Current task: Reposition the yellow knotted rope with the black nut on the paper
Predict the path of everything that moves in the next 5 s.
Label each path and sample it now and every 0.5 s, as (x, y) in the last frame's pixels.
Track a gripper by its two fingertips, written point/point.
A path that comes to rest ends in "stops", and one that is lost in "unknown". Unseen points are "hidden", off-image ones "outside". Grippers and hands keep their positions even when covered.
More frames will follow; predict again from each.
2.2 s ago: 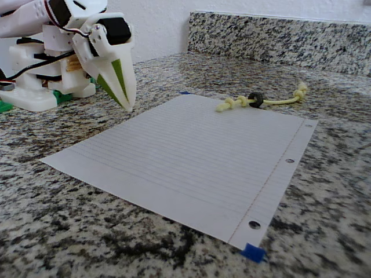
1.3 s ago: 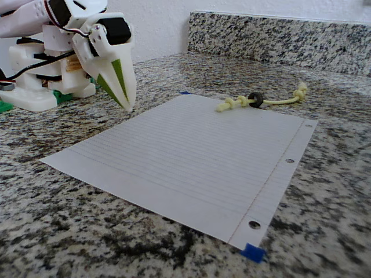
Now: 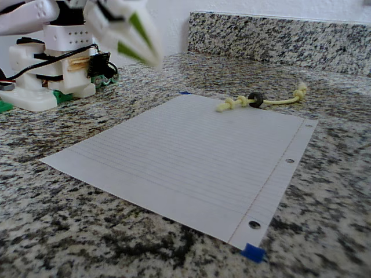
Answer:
yellow knotted rope with black nut: (262, 100) (262, 100) (262, 100) (262, 100) (262, 100) (262, 100) (262, 100) (262, 100) (262, 100) (263, 89) (263, 77)
white gripper with green tips: (157, 69)/(161, 68) (192, 47)/(196, 43) (226, 24)/(231, 19) (224, 52)/(234, 50) (221, 81)/(238, 81) (219, 91)/(236, 92) (221, 100)/(237, 101) (223, 104)/(239, 106) (224, 107)/(241, 108) (233, 87)/(248, 88) (243, 68)/(254, 68)

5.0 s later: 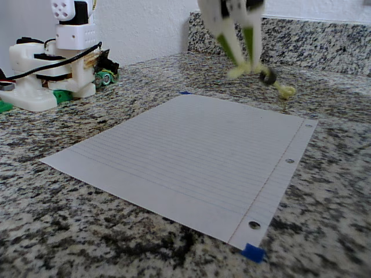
yellow knotted rope with black nut: (263, 77) (256, 63) (242, 55) (198, 71) (155, 86) (121, 99) (129, 104) (142, 110) (156, 118) (170, 126) (173, 127)
white gripper with green tips: (243, 68)/(254, 68) outside outside outside outside outside (158, 49)/(164, 39) (184, 69)/(186, 64) (193, 66)/(191, 67) (202, 62)/(197, 71) (192, 67)/(200, 64)

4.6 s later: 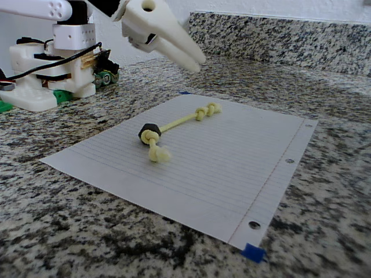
white gripper with green tips: (203, 61)/(198, 71) (189, 68)/(201, 62) (173, 82)/(189, 77) (158, 96)/(177, 93) (145, 112)/(166, 110) (141, 136)/(163, 135) (141, 153)/(162, 151) (146, 156)/(166, 154) (152, 160)/(170, 156) (152, 161)/(170, 157) (152, 152)/(169, 145)

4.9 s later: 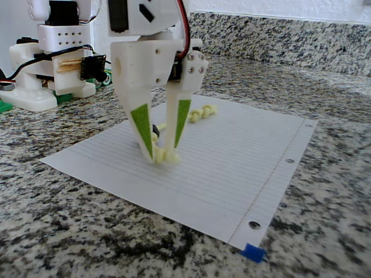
yellow knotted rope with black nut: (172, 129) (169, 114) (158, 97) (117, 68) (46, 80) (94, 81) (120, 91) (139, 104) (156, 115) stops
white gripper with green tips: (152, 163)/(169, 158) (150, 108)/(169, 97) (147, 64)/(169, 49) outside outside outside outside outside (193, 64)/(190, 67) (194, 68)/(191, 72) (195, 71)/(193, 74)

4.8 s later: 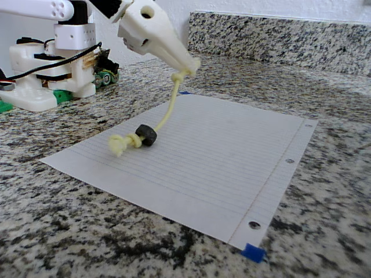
yellow knotted rope with black nut: (157, 116) (155, 120) (153, 123) stops
white gripper with green tips: (195, 71)/(191, 75) (196, 71)/(195, 72) (198, 70)/(199, 69) (195, 69)/(198, 66) (173, 66)/(177, 63) (152, 63)/(156, 61) (139, 95)/(142, 93) (135, 105)/(138, 104) (132, 108)/(136, 107) stops

